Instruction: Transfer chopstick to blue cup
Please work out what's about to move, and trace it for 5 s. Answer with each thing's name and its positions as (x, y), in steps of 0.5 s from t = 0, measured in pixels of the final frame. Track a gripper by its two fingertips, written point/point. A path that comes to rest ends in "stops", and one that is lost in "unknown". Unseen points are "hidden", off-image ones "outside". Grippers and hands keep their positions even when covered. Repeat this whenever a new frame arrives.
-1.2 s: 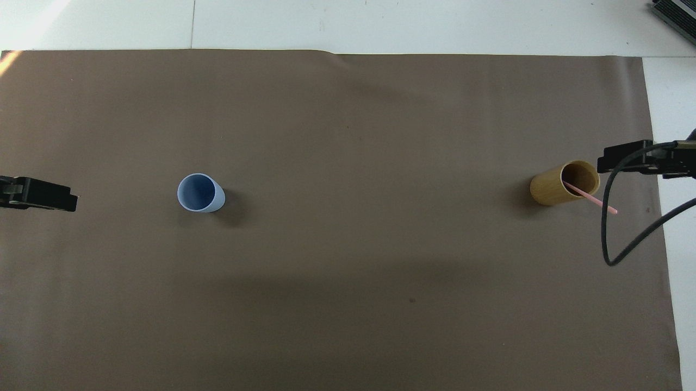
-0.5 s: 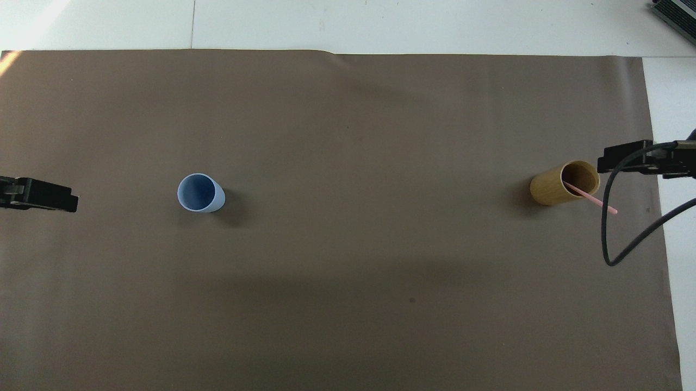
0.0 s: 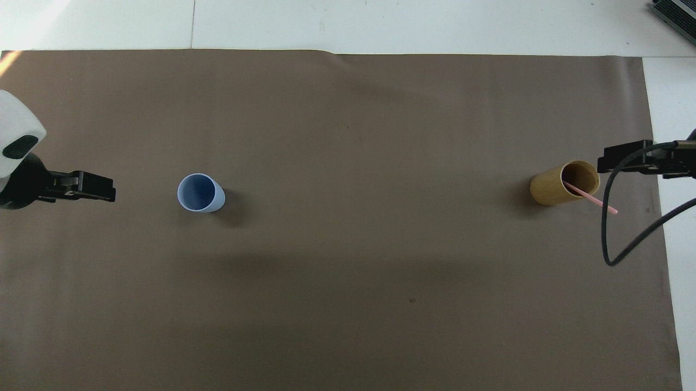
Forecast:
blue cup: (201, 193) (201, 193) (201, 193) (202, 192) (204, 189) (224, 165) (340, 184) (370, 194) (375, 200) stops
pink chopstick: (586, 195) (586, 195) (586, 195) (586, 195) (586, 195) (586, 195) (586, 195) (586, 195) (589, 193) (605, 190) (602, 193)
robot's left gripper: (111, 193)/(54, 194) (162, 178)/(116, 186) (195, 189)/(155, 197) (193, 196)/(177, 199) (186, 180)/(184, 181) (285, 180)/(283, 181) (350, 197)/(347, 197) (356, 200)/(354, 201) (364, 202)/(343, 205) (342, 170)/(297, 182) (231, 150)/(180, 157)
robot's right gripper: (664, 170)/(602, 165) (664, 170)/(602, 165) (662, 172)/(600, 168) (668, 174)/(606, 168) (679, 184)/(619, 176) (652, 201)/(600, 199) (634, 212)/(594, 215) (616, 215)/(608, 216) (625, 208)/(621, 208) (647, 215)/(642, 215) (644, 218)/(639, 218)

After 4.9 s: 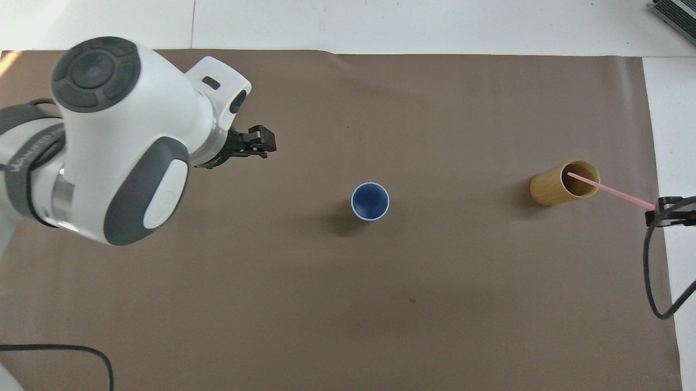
pink chopstick: (616, 192) (521, 201) (454, 217) (411, 216) (388, 212) (383, 214) (381, 219) stops
robot's left gripper: (248, 150)/(198, 159) (145, 162)/(91, 158) (107, 171)/(47, 167) (100, 179)/(42, 175) (79, 188)/(17, 184) (74, 202)/(9, 197) stops
robot's right gripper: (653, 219)/(648, 219) (538, 231)/(533, 229) (464, 253)/(460, 250) (416, 236)/(412, 233) (391, 233)/(387, 229) (383, 219)/(375, 211) (414, 216)/(376, 186) (509, 186)/(461, 160) (575, 175)/(517, 166) (654, 185)/(592, 180) (660, 183)/(597, 178)

